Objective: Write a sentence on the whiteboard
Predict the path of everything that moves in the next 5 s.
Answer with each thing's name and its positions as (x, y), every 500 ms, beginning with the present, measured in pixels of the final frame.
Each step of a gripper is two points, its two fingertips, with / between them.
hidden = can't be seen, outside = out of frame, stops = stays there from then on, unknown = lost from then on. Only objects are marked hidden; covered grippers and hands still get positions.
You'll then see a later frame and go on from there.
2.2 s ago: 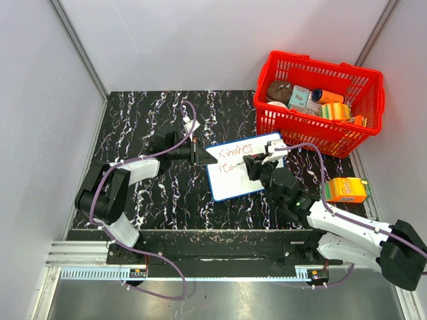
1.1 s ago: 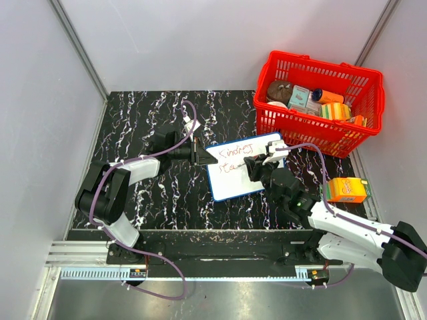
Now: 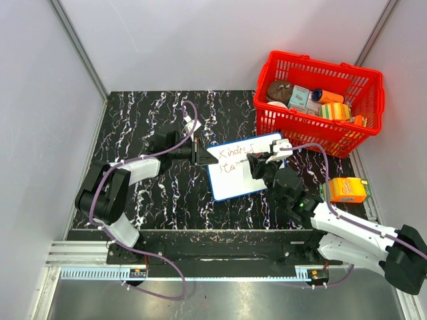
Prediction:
blue-framed whiteboard: (247, 167) (247, 167) (247, 167) (247, 167) (247, 167) (245, 167) (239, 168) (233, 169) stops
red marker: (250, 159) (249, 159) (249, 161) (249, 161) (251, 160) (251, 159) (246, 162) (239, 164) (237, 162) (235, 162) (233, 162)
robot's left gripper: (217, 161)/(217, 161) (217, 161)/(217, 161) (217, 161)/(217, 161) (217, 161)/(217, 161) (218, 161)/(218, 161) (217, 161)/(217, 161) (205, 164)/(205, 164) (201, 165)/(201, 165) stops
robot's right gripper: (250, 154)/(252, 153) (248, 154)/(250, 153) (248, 155)/(250, 155) (248, 157)/(250, 157) (248, 157)/(250, 156) (252, 155)/(254, 154) (244, 157)/(246, 157) (238, 158)/(240, 157) (234, 158)/(236, 157) (229, 161)/(231, 160) (227, 159)/(229, 159)

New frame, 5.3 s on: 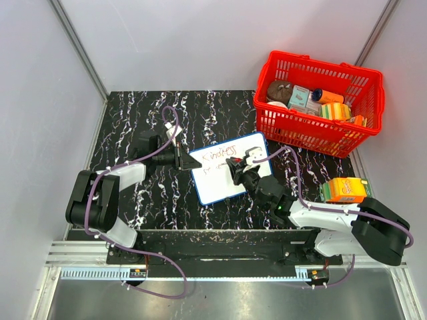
robot's right gripper: (228, 158)/(230, 157) (229, 159)/(230, 158) (229, 162)/(231, 161) (230, 161)/(231, 161) (230, 158)/(232, 158) (231, 157)/(232, 156) (234, 158)/(235, 158) (233, 156)/(235, 156) (233, 155)/(235, 155) (238, 153)/(240, 152) (237, 152)/(239, 152)

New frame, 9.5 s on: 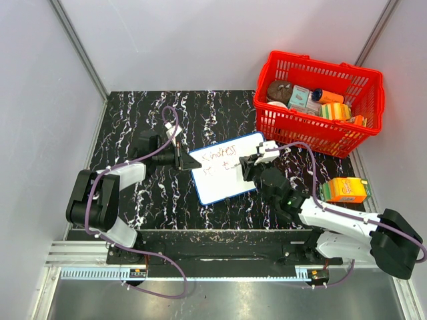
red marker: (243, 162) (240, 162) (241, 160) (243, 160) (245, 159) (258, 149) (254, 154) stops
robot's right gripper: (242, 157)/(244, 157) (239, 158)/(241, 157) (240, 155)/(242, 155) (241, 155)/(243, 155) (245, 154)/(246, 154) (259, 143)/(261, 143) (253, 149)/(254, 149) stops

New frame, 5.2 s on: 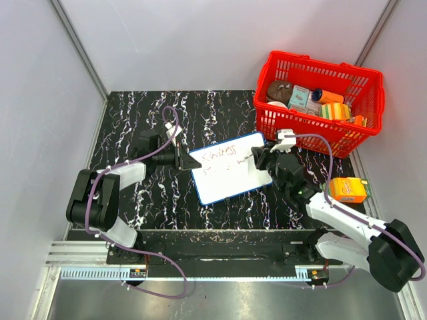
red marker: (255, 153) (255, 153) (257, 155) (257, 155) (257, 152) (258, 150) (259, 151) (260, 153) (260, 152) (258, 148) (260, 146)
robot's right gripper: (255, 147)/(256, 147) (255, 147)/(257, 146) (257, 150)/(259, 150) (258, 150)/(259, 150) (257, 144)/(259, 144) (260, 142)/(262, 142) (259, 144)/(261, 144) (260, 148)/(262, 148) (262, 149)/(263, 149) (258, 142)/(260, 142) (261, 139)/(262, 139)

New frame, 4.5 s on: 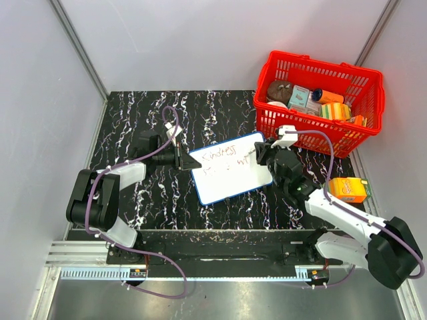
red marker: (258, 148) (260, 145) (262, 150) (262, 152) (263, 151) (267, 151) (267, 150) (265, 148) (265, 149) stops
robot's right gripper: (258, 143)/(260, 143) (260, 140)/(262, 140) (262, 144)/(264, 144) (262, 146)/(264, 146) (263, 146)/(265, 146) (268, 145)/(270, 145) (268, 144)/(269, 144) (265, 143)/(267, 143) (265, 143)/(267, 144) (265, 148)/(267, 148) (268, 150)/(269, 150)

